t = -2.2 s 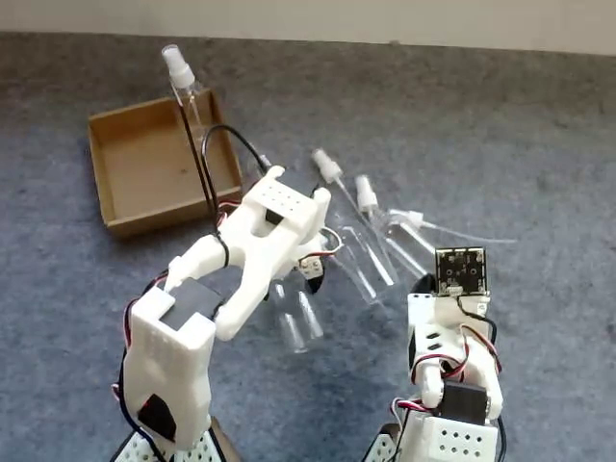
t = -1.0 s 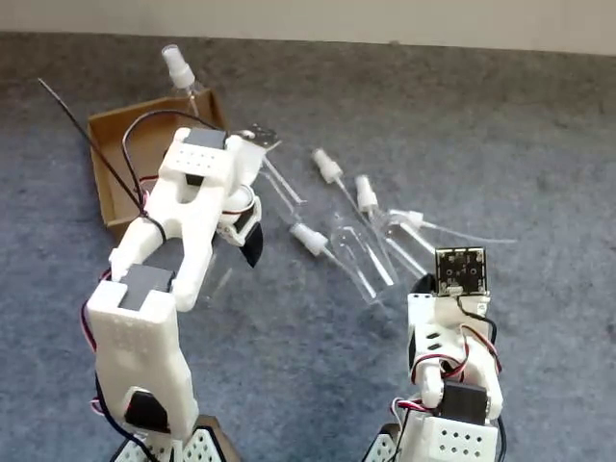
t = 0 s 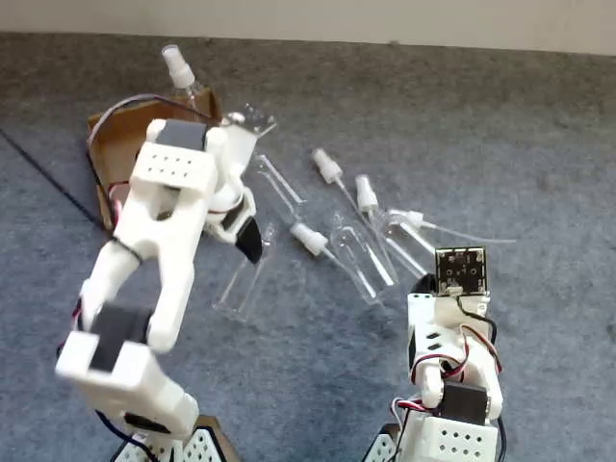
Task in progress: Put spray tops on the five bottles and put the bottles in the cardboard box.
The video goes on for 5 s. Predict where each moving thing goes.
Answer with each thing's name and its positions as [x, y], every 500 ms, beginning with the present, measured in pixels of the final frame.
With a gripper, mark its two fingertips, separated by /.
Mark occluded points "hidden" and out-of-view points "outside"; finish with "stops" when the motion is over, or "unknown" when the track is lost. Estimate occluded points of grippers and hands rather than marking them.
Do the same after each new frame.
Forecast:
clear plastic bottle: [246, 274] [246, 274] [246, 273] [239, 261] [224, 256] [216, 273] [225, 272] [240, 266] [241, 268] [246, 255] [295, 284]
white spray top with tube: [372, 212] [372, 212] [372, 212] [372, 212] [372, 212] [372, 212] [372, 212] [372, 212] hidden [372, 183] [397, 135]
left gripper: [189, 239]/[257, 263] [212, 245]/[272, 276] [224, 257]/[272, 285] [226, 247]/[265, 271] [212, 239]/[255, 263] [203, 249]/[251, 271] [211, 243]/[263, 263] [221, 241]/[279, 261] [222, 243]/[281, 261] [226, 236]/[286, 244] [276, 263]/[333, 285]
right gripper: [425, 275]/[432, 274] [426, 272]/[433, 271] [427, 269]/[434, 269] [428, 269]/[435, 269] [430, 259]/[438, 257] [410, 234]/[428, 230] [373, 216]/[405, 210] [354, 204]/[395, 194] [356, 202]/[375, 197] [355, 174]/[374, 169] [381, 127]/[409, 125]

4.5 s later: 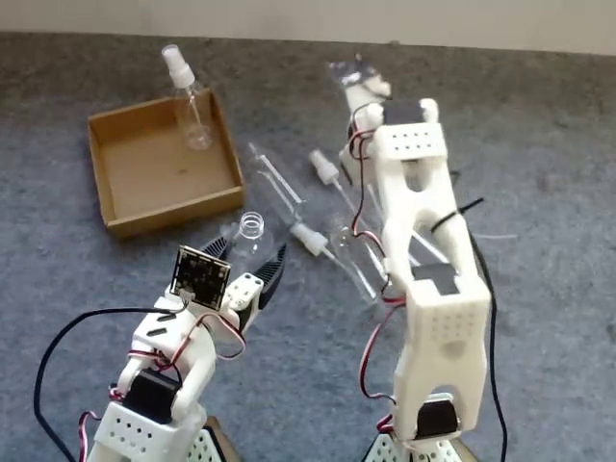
clear plastic bottle: [246, 255] [295, 284] [324, 304] [324, 304] [324, 304] [321, 296] [317, 288] [315, 283] [304, 273] [276, 246] [255, 226]
white spray top with tube: [372, 183] [397, 135] [425, 127] [402, 169] [366, 183] [355, 195] [344, 208] [326, 250] [309, 244] [274, 219] [247, 200]
left gripper: [226, 236]/[286, 244] [276, 263]/[333, 285] [307, 281]/[362, 314] [307, 281]/[362, 314] [307, 281]/[362, 314] [302, 270]/[356, 308] [296, 259]/[350, 302] [296, 256]/[347, 297] [281, 245]/[346, 269] [248, 224]/[317, 236] [223, 208]/[294, 212]
right gripper: [355, 174]/[374, 169] [381, 127]/[409, 125] [408, 114]/[449, 118] [385, 160]/[426, 160] [348, 173]/[391, 168] [339, 189]/[380, 183] [330, 205]/[369, 197] [312, 258]/[348, 232] [321, 294]/[358, 257] [309, 297]/[330, 279] [298, 299]/[306, 296]

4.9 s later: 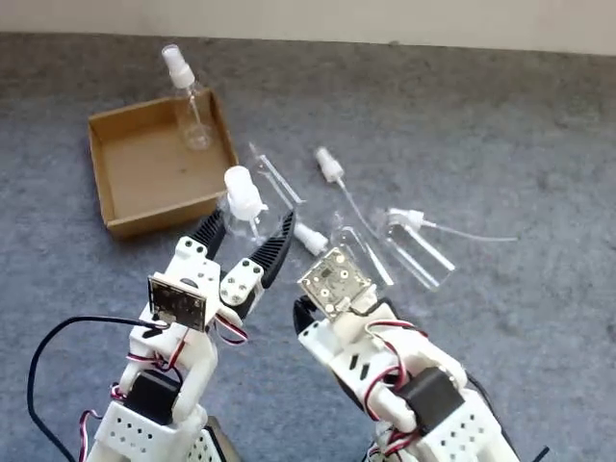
clear plastic bottle: [254, 224] [260, 234] [265, 243] [269, 251] [267, 250] [219, 233] [155, 222] [119, 167] [119, 139] [119, 116] [121, 115]
white spray top with tube: [246, 199] [248, 202] [251, 205] [252, 208] [249, 206] [195, 189] [138, 180] [102, 126] [103, 99] [103, 77] [106, 76]
left gripper: [221, 207]/[294, 211] [228, 213]/[298, 216] [234, 219]/[303, 220] [238, 223]/[305, 224] [236, 223]/[302, 224] [186, 210]/[249, 202] [119, 198]/[185, 185] [90, 150]/[153, 140] [93, 122]/[146, 112] [95, 98]/[140, 90] [96, 97]/[139, 88]
right gripper: [299, 299]/[307, 296] [292, 299]/[300, 296] [286, 299]/[293, 295] [284, 293]/[290, 289] [302, 263]/[308, 258] [309, 250]/[316, 246] stops

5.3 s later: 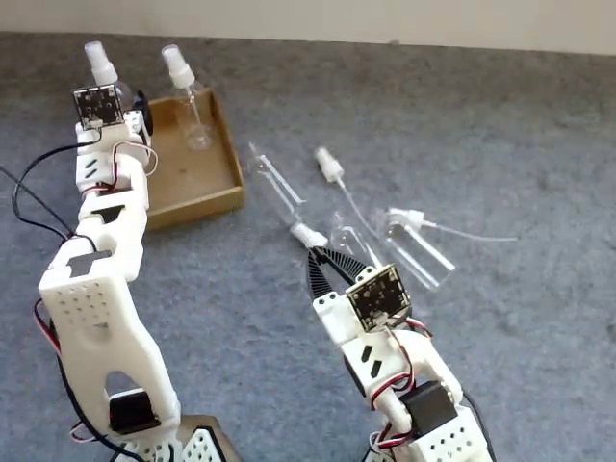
clear plastic bottle: [122, 116] [122, 116] [120, 110] [119, 110] [120, 112] [122, 115] [119, 120] [115, 119] [114, 119] [115, 124] [115, 128]
white spray top with tube: [107, 77] [107, 77] [104, 71] [104, 70] [105, 73] [106, 76] [103, 81] [99, 80] [99, 81] [105, 86] [106, 91]
left gripper: [98, 98]/[141, 90] [98, 98]/[141, 90] [95, 90]/[137, 82] [94, 90]/[137, 81] [95, 91]/[137, 83] [97, 93]/[138, 85] [92, 101]/[134, 92] [89, 100]/[131, 91] [89, 100]/[132, 92] [93, 104]/[138, 100] [91, 111]/[145, 109]

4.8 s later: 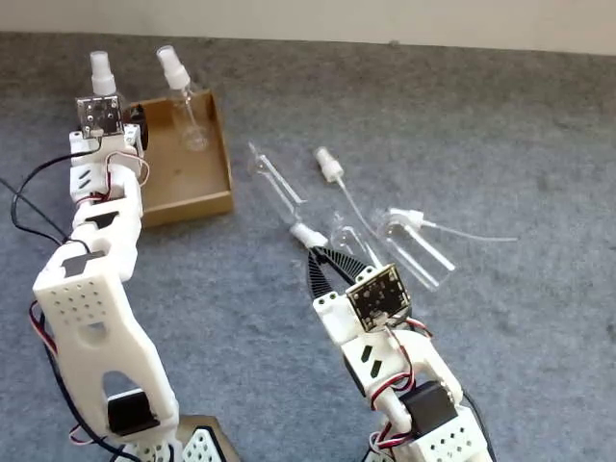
white spray top with tube: [106, 88] [106, 96] [107, 103] stops
clear plastic bottle: [276, 184] [276, 184] [276, 184] [276, 184] [276, 184] [276, 184] [276, 184] [276, 184] [276, 184] [276, 183] [279, 171]
left gripper: [94, 106]/[141, 104] [85, 119]/[151, 116] [76, 130]/[158, 125] [67, 127]/[153, 123] [60, 134]/[153, 133] [123, 166]/[215, 178] [203, 204]/[292, 231] [229, 195]/[314, 217] [240, 175]/[323, 186] [249, 182]/[317, 190] [261, 180]/[300, 186]
right gripper: [309, 250]/[316, 246] [309, 250]/[316, 246] [309, 250]/[316, 246] [309, 250]/[316, 246] [311, 250]/[318, 246] [352, 252]/[359, 249] [402, 255]/[409, 253] [412, 257]/[419, 256] stops

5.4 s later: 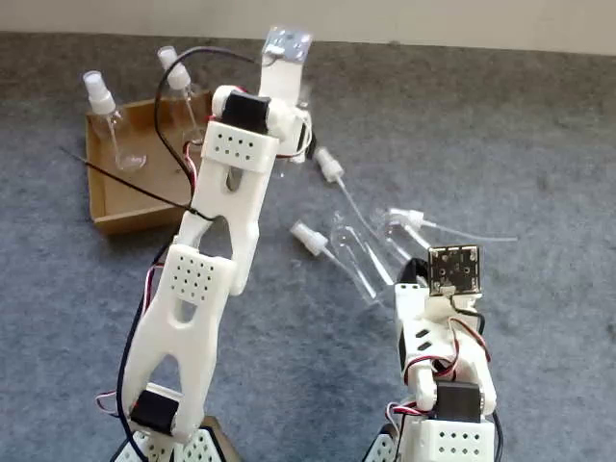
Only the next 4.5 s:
clear plastic bottle: [288, 132] [278, 112] [249, 186] [233, 267] [215, 290] [222, 305] [220, 307] [220, 307] [222, 304] [225, 289]
left gripper: [269, 147]/[311, 156] [256, 123]/[302, 133] [225, 197]/[272, 213] [205, 272]/[243, 298] [185, 291]/[228, 324] [176, 284]/[250, 338] [176, 274]/[252, 328] [187, 283]/[244, 325] [207, 290]/[242, 324] [212, 275]/[243, 307]

